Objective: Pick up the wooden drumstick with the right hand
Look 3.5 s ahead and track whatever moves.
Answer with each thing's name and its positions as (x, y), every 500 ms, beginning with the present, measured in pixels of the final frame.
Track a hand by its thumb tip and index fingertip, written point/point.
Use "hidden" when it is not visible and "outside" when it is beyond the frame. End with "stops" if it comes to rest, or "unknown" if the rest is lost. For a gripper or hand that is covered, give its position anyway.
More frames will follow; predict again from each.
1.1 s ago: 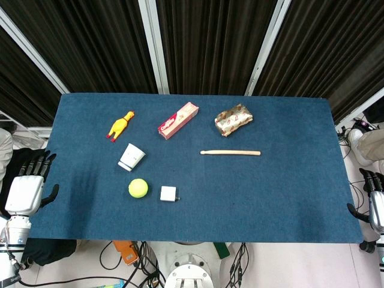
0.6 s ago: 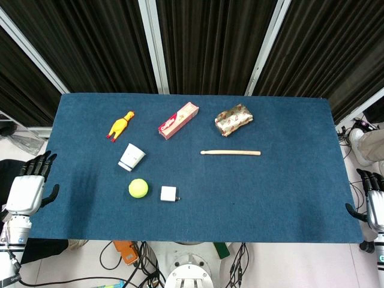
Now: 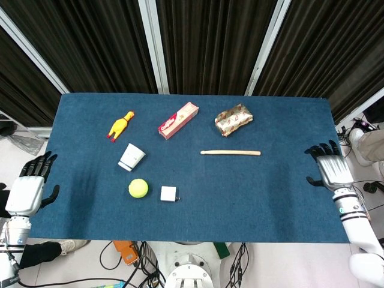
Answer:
wooden drumstick: (230, 152) (230, 152) (230, 152) (230, 152) (230, 152) (229, 150) (227, 145) (216, 128)
right robot hand: (307, 178)/(305, 152) (262, 163)/(259, 145) (242, 159)/(239, 143) (231, 156)/(228, 144) (228, 155)/(226, 147) (225, 153)/(223, 146) (223, 149)/(221, 142) (214, 132)/(212, 124)

